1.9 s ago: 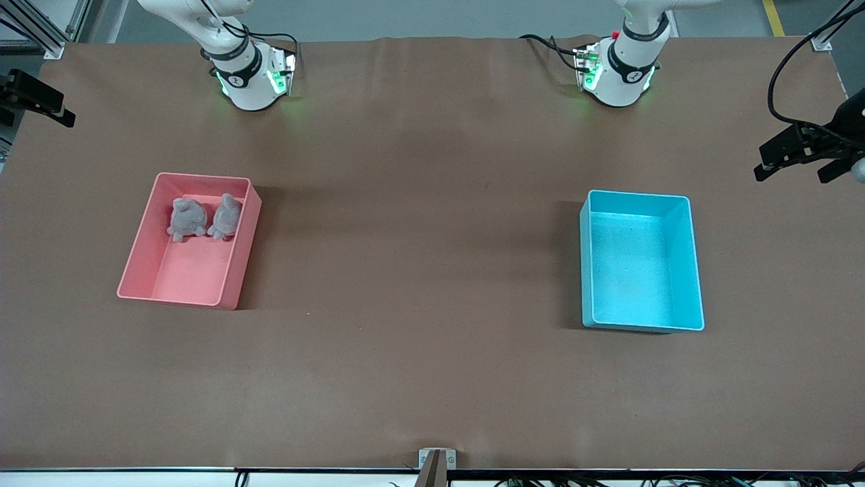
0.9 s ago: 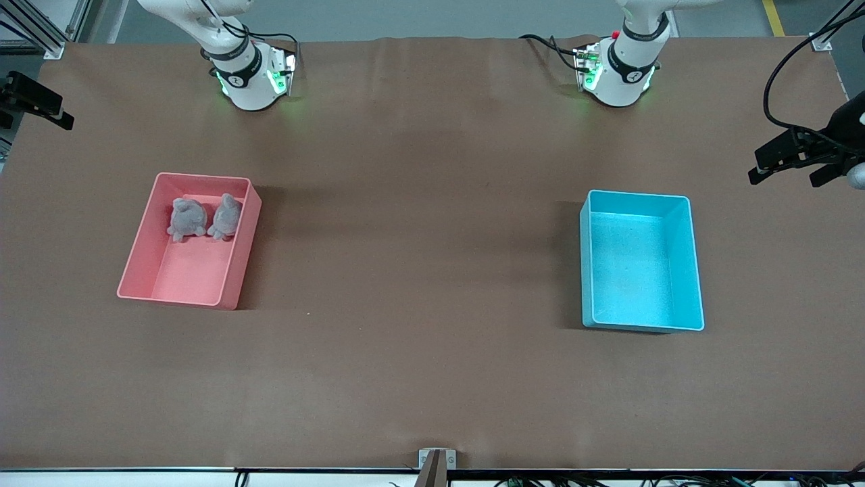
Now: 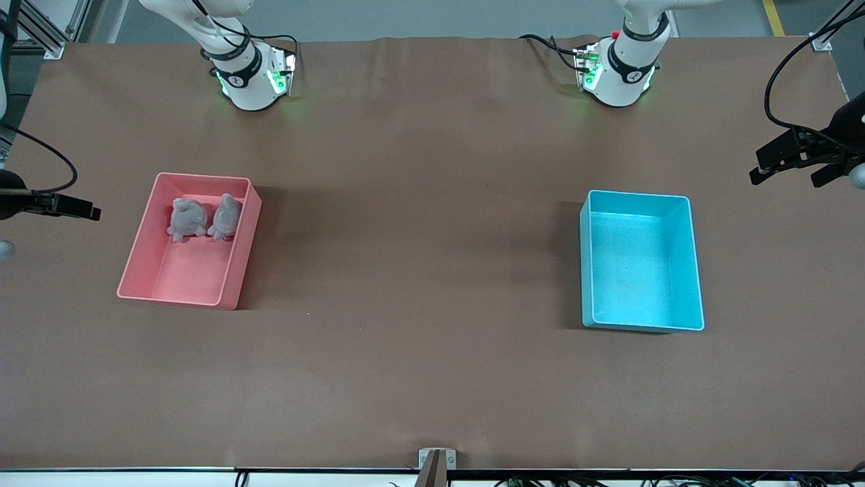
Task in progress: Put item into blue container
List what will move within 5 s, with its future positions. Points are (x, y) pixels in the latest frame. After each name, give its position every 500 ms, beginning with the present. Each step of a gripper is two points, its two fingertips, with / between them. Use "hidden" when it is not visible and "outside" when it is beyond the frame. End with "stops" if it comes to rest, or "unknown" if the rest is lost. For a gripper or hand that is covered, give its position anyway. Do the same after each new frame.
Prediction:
grey plush toy: (188, 219) (188, 219) (188, 219) (188, 219) (188, 219) (190, 219) (193, 220) (200, 225) (225, 232) (322, 242) (383, 248)
robot's right gripper: (49, 209)/(96, 214) (111, 229)/(151, 235) (144, 219)/(178, 227) (162, 214)/(194, 221) (167, 210)/(198, 218) (178, 209)/(206, 218) (187, 212)/(196, 214) (175, 216)/(182, 219) (227, 225)/(234, 229) (330, 237)/(336, 243) (393, 242)/(397, 247)

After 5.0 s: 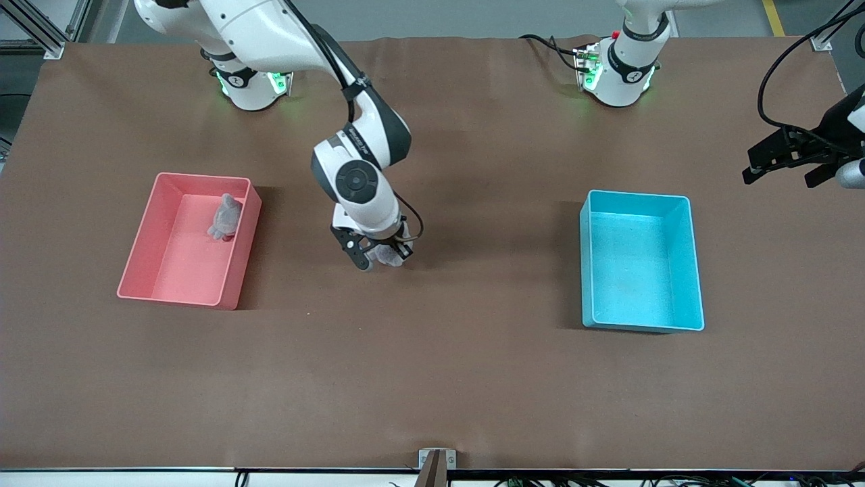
grey plush toy: (387, 249) (405, 253) (406, 257) (404, 265) stops
robot's left gripper: (747, 180)/(805, 182) (747, 180)/(805, 183) (725, 192)/(781, 196) (708, 208)/(760, 211) (695, 209)/(745, 214) (590, 214)/(638, 214) (493, 253)/(535, 250) (435, 264)/(473, 258) (408, 271)/(442, 265) (393, 267)/(425, 261) (389, 266)/(420, 260)
robot's right gripper: (395, 242)/(399, 248) (412, 247)/(416, 253) (411, 244)/(422, 259) (396, 244)/(416, 274) (311, 252)/(340, 280) (213, 247)/(247, 265) (187, 237)/(219, 253) (191, 226)/(221, 240) (204, 219)/(232, 233) (211, 215)/(239, 228) (213, 220)/(227, 225)

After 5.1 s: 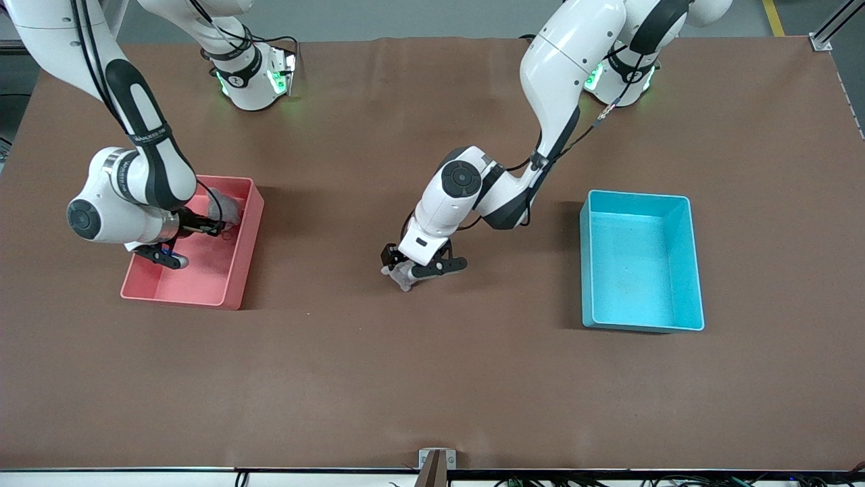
grey plush toy: (404, 265) (403, 266) (402, 266) (407, 267) (416, 266) hidden (611, 242) (638, 244) (648, 248) (655, 253) (651, 257)
grey plush toy: (222, 214) (206, 217) (219, 223) (274, 232) (338, 241) (388, 246) (414, 249) (419, 254) (417, 260) stops
robot's left gripper: (390, 267)/(421, 262) (391, 272)/(422, 267) (394, 271)/(416, 267) (400, 272)/(409, 271) (442, 266)/(450, 265) (544, 254)/(553, 255) (617, 244)/(626, 245) (646, 252)/(655, 254) (664, 257)/(673, 258) (648, 261)/(657, 263) (642, 263)/(663, 268)
robot's right gripper: (212, 221)/(222, 224) (201, 227)/(205, 228) (198, 236)/(201, 238) (259, 245)/(262, 247) (329, 254)/(332, 256) (380, 253)/(383, 255) (406, 257)/(408, 260) (409, 257)/(413, 263) (370, 257)/(391, 283) (285, 264)/(317, 287) (188, 271)/(227, 283)

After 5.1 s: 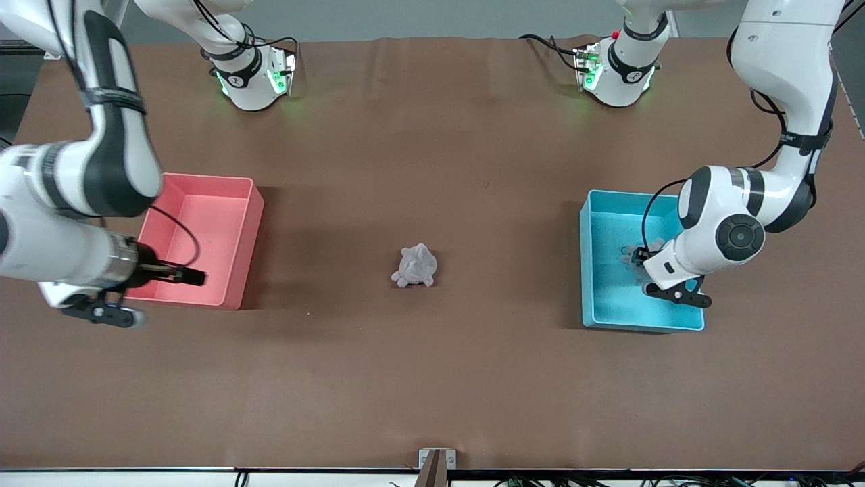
grey plush toy: (415, 265) (415, 265) (415, 265) (415, 265) (415, 265) (415, 265) (417, 267) (452, 257) (511, 239) (571, 220) (622, 232)
robot's left gripper: (641, 264)/(668, 269) (621, 256)/(665, 263) (492, 242)/(534, 236) (424, 251)/(463, 247) (392, 258)/(429, 255) (401, 267)/(436, 264) (407, 269)/(435, 266) (418, 268)/(427, 267) (457, 240)/(466, 239) (562, 219)/(571, 219) (631, 236)/(640, 238)
robot's right gripper: (163, 271)/(204, 279) (77, 255)/(123, 261) (59, 244)/(107, 251) (52, 246)/(102, 253) (48, 241)/(94, 248) (49, 236)/(100, 241) (36, 203)/(88, 208) (29, 173)/(83, 178) (32, 161)/(86, 165) (22, 140)/(79, 142) (8, 129)/(68, 131)

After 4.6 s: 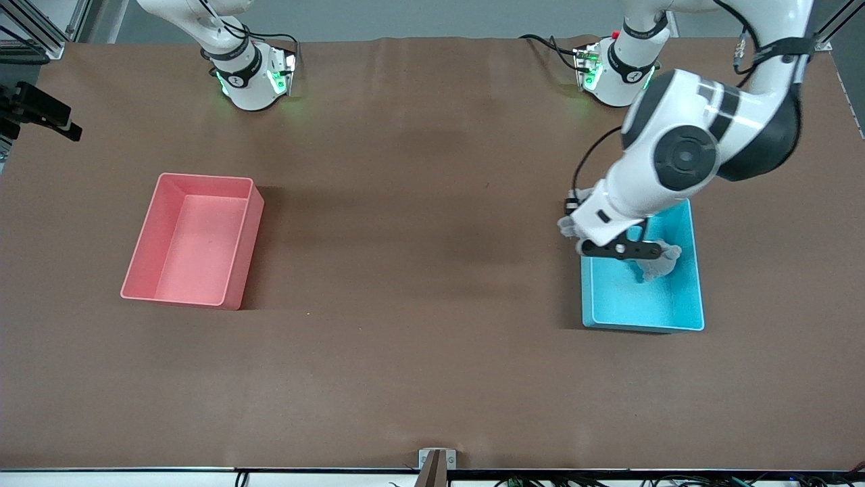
grey plush toy: (582, 216) (632, 236) (635, 252) (628, 267) (628, 272) stops
robot's left gripper: (580, 218)/(589, 219) (637, 239)/(645, 241) (631, 253)/(639, 255) (627, 270)/(635, 272) (623, 272)/(633, 275) (627, 266)/(665, 275) (656, 220)/(703, 225) (682, 177)/(736, 179) (700, 176)/(755, 177) (755, 175)/(815, 174) (749, 175)/(808, 176)
robot's right gripper: (21, 134)/(78, 136) (5, 130)/(66, 131) outside/(59, 130) outside/(58, 130) outside/(59, 130) (9, 129)/(67, 127) stops

